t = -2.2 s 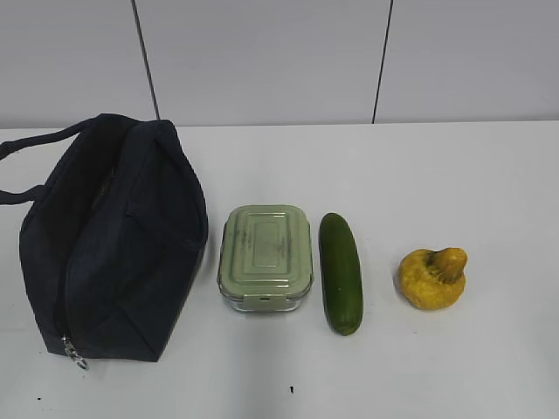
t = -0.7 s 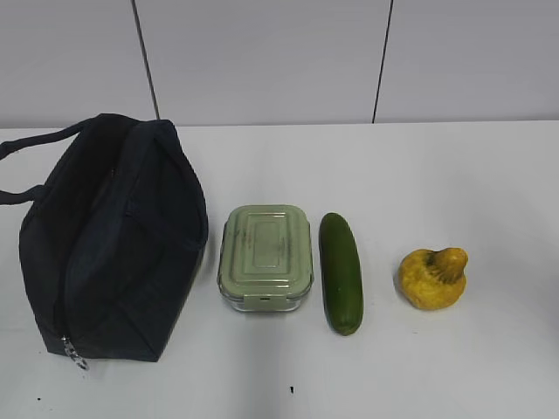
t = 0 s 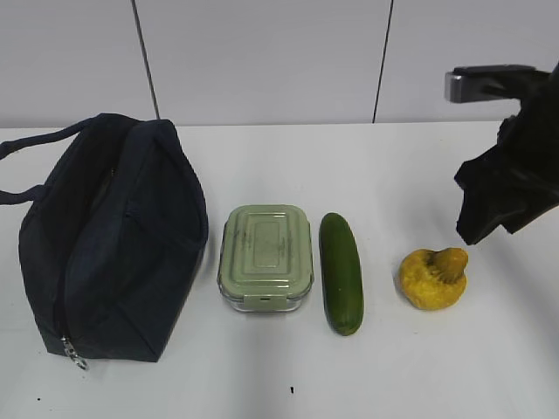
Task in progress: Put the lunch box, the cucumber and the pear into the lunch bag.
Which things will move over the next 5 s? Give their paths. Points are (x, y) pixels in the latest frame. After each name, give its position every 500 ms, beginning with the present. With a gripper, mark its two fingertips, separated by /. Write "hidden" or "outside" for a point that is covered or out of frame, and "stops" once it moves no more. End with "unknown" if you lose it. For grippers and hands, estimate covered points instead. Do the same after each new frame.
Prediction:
dark blue lunch bag: (112, 240) (112, 240) (112, 240) (112, 240) (112, 240) (112, 240) (112, 240) (112, 240) (112, 241) (111, 242) (135, 232)
yellow pear: (432, 278) (432, 278) (432, 278) (430, 264) (428, 249) (425, 235) (388, 135) (335, 68) (254, 54) (138, 73) (93, 112)
robot's left gripper: outside outside outside outside outside outside outside outside (24, 227)/(49, 220) (52, 263)/(61, 261) (85, 239)/(85, 238)
robot's right gripper: (466, 235)/(502, 226) (436, 244)/(472, 234) (435, 265)/(470, 256) (434, 269)/(460, 263) (438, 271)/(458, 266) (430, 227)/(449, 222) (397, 110)/(416, 109) (348, 53)/(365, 59) (276, 18)/(292, 28) (163, 50)/(183, 61) (119, 101)/(138, 110)

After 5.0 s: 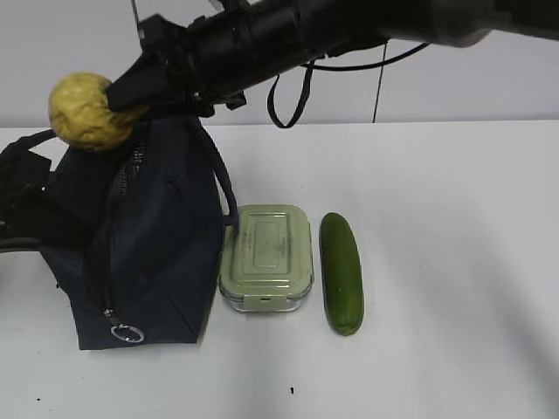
green cucumber: (341, 273) (341, 273) (341, 273) (341, 273) (341, 273) (341, 273) (348, 259) (355, 241) (320, 211) (220, 162) (121, 113)
yellow pear: (93, 112) (149, 151) hidden hidden hidden hidden hidden hidden hidden hidden hidden
robot's right gripper: (119, 101)/(138, 110) (169, 141)/(187, 141) (158, 120)/(196, 124) (247, 95)/(287, 96) (320, 174)/(361, 168) (332, 238)/(373, 231) (329, 269)/(370, 262) (339, 275)/(364, 270) (339, 183)/(364, 175) (260, 89)/(287, 94) (99, 90)/(130, 107)

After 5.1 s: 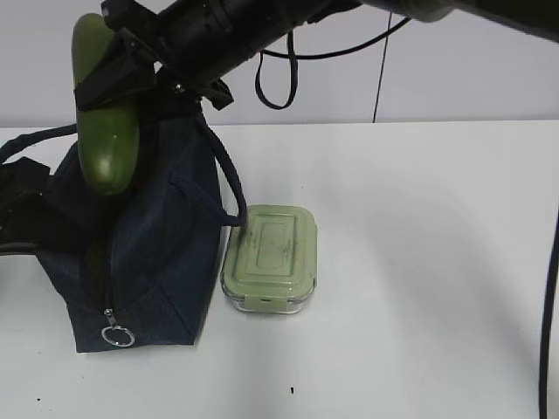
green cucumber: (105, 105) (111, 134) (115, 155) hidden hidden hidden hidden hidden hidden hidden hidden
robot's right gripper: (94, 97)/(124, 114) (103, 143)/(137, 161) (108, 105)/(149, 130) (188, 41)/(230, 46) (277, 57)/(315, 61) (301, 148)/(339, 149) (347, 194)/(379, 194) (356, 225)/(378, 238) (330, 220)/(345, 236) (298, 253)/(319, 272) (293, 244)/(317, 266)

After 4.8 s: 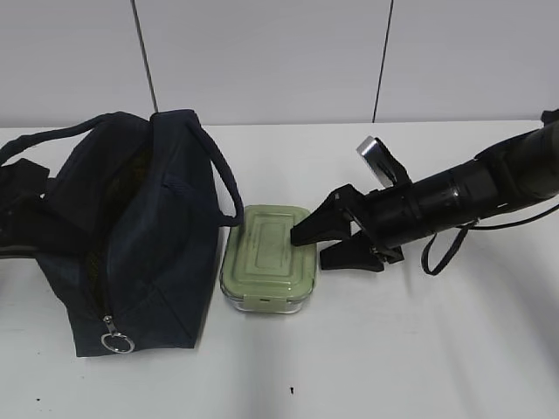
green-lidded lunch box: (269, 258) (269, 258) (268, 258) (266, 263) (282, 256) (299, 246) (299, 208) (251, 135) (189, 52) (132, 91) (168, 184)
robot's right gripper: (294, 239)/(319, 260) (288, 245)/(311, 268) (289, 245)/(306, 263) (289, 249)/(303, 264) (316, 237)/(327, 253) (323, 232)/(334, 249) (324, 198)/(335, 215) (325, 107)/(335, 127) (228, 29)/(241, 56) (162, 79)/(181, 101) (191, 168)/(211, 181)

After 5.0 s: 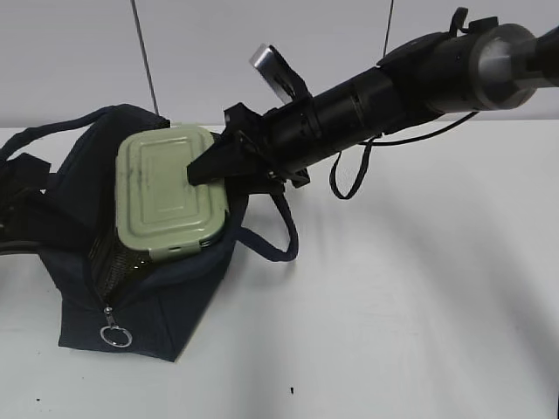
dark blue lunch bag: (142, 230) (144, 230) (144, 229) (142, 229) (142, 230) (143, 231) (146, 231) (207, 191) (278, 168) (294, 189) (293, 204)
green-lidded lunch box: (171, 192) (165, 198) (157, 206) (154, 223) (157, 225) (160, 227) (164, 228) (209, 202) (269, 182) (281, 202) (282, 216)
robot's left gripper: (85, 242)/(85, 242) (88, 234)/(88, 234) (90, 232)/(90, 231) (89, 232)/(89, 232) (89, 230)/(89, 230) (88, 229)/(88, 229) (89, 228)/(89, 228) (155, 204)/(155, 204) (238, 186)/(238, 186) (250, 204)/(250, 204) (253, 206)/(253, 206)
robot's right gripper: (193, 173)/(213, 185) (191, 177)/(214, 188) (160, 166)/(188, 179) (151, 143)/(183, 161) (214, 135)/(245, 147) (217, 157)/(252, 164) (229, 208)/(235, 207) (281, 155)/(282, 155) (358, 117)/(358, 117) (366, 136)/(366, 136) (359, 137)/(370, 132)

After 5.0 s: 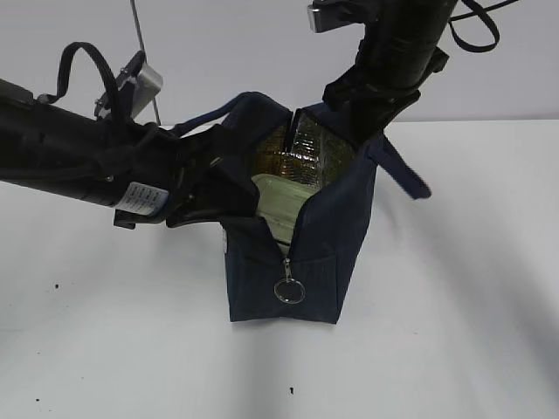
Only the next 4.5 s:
dark blue lunch bag: (293, 204) (293, 215) (292, 222) (288, 226) stops
green-lidded lunch box: (282, 216) (289, 225) (291, 229) stops
robot's left gripper: (253, 206)/(253, 206) (253, 211)/(256, 209) (242, 234)/(260, 226) (240, 244)/(258, 240) (238, 247)/(248, 246) (242, 247)/(242, 247) stops
robot's right gripper: (359, 137)/(370, 132) (331, 133)/(368, 122) (358, 82)/(398, 71) (395, 142)/(431, 125) (376, 282)/(400, 251) (339, 384)/(353, 334) (335, 392)/(351, 338) outside/(327, 375) (285, 411)/(296, 372) (288, 381)/(301, 345)

